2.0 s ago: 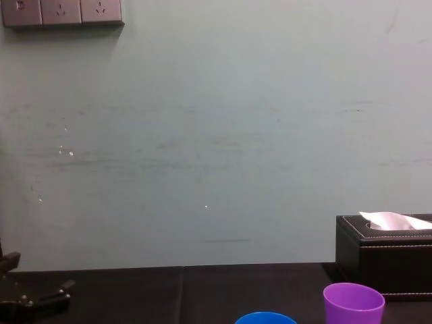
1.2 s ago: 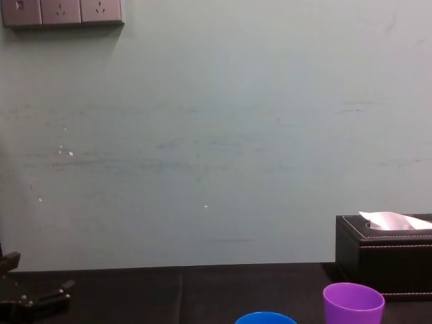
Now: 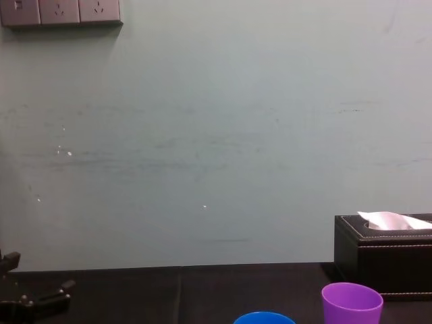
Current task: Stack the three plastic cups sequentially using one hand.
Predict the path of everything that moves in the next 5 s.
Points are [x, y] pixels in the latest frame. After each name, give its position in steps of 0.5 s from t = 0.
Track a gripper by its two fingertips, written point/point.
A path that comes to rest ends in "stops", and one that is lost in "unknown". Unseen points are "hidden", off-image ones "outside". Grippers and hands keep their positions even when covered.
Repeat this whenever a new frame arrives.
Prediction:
yellow-green plastic cup: hidden hidden hidden hidden hidden [387, 310] [330, 253] [287, 254] [272, 267] [269, 275] [269, 280]
right gripper: outside outside outside outside outside outside [315, 255]/[337, 228] [271, 255]/[292, 228] [255, 269]/[276, 240] [252, 277]/[273, 248] [252, 282]/[273, 253]

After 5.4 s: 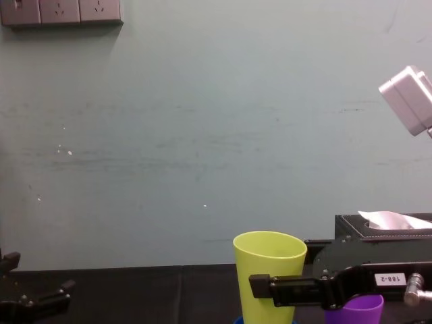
yellow-green plastic cup: [269, 283] [266, 291] [262, 299] [263, 309] [265, 323] stops
right gripper: [252, 286]/[273, 257] [249, 295]/[269, 264] [246, 304]/[266, 272] [245, 313]/[267, 279] [244, 315]/[275, 274] [255, 307]/[287, 266] [300, 292]/[331, 254] [356, 299]/[386, 267] [393, 323]/[420, 302] [389, 323]/[416, 322] [372, 323]/[401, 321]

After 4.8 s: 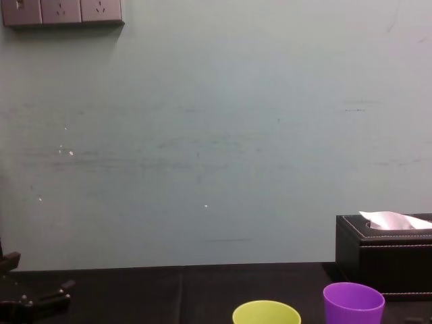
purple plastic cup: [352, 323] [352, 323] [352, 323] [351, 323] [349, 323] [347, 323] [347, 323] [353, 317] [361, 292] [355, 257] [322, 242]
right gripper: [379, 323]/[407, 323] [361, 323]/[392, 317] [343, 323]/[375, 309] [338, 323]/[367, 306] [337, 323]/[362, 306] [336, 323]/[356, 305] [337, 323]/[355, 304] [343, 318]/[362, 296] [351, 294]/[369, 270] [345, 258]/[363, 234] [311, 242]/[331, 218]

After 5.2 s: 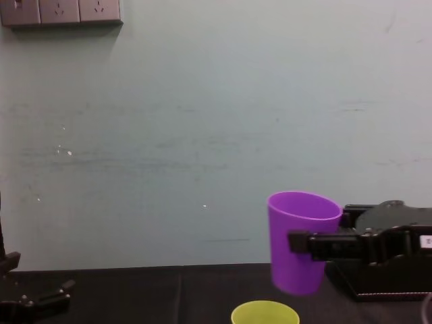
purple plastic cup: [302, 241] [275, 250] [266, 259] [266, 266] [269, 271] [269, 277] [269, 284] [268, 289] [267, 293] [267, 305] [267, 323]
right gripper: [291, 242]/[311, 217] [262, 252]/[282, 226] [254, 262]/[273, 235] [255, 268]/[274, 241] [257, 274]/[276, 246] [257, 281]/[276, 252] [257, 287]/[276, 258] [256, 292]/[275, 263] [255, 297]/[274, 267] [253, 300]/[279, 267] [252, 302]/[288, 265]

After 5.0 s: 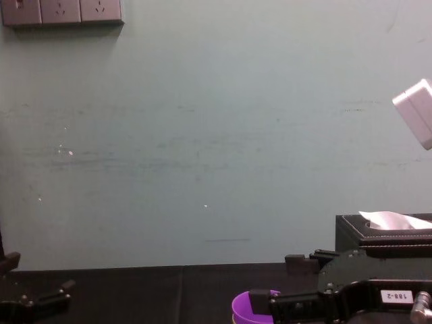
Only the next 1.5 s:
right gripper: [252, 302]/[288, 265] [313, 289]/[346, 257] [366, 308]/[402, 275] [375, 312]/[411, 279]

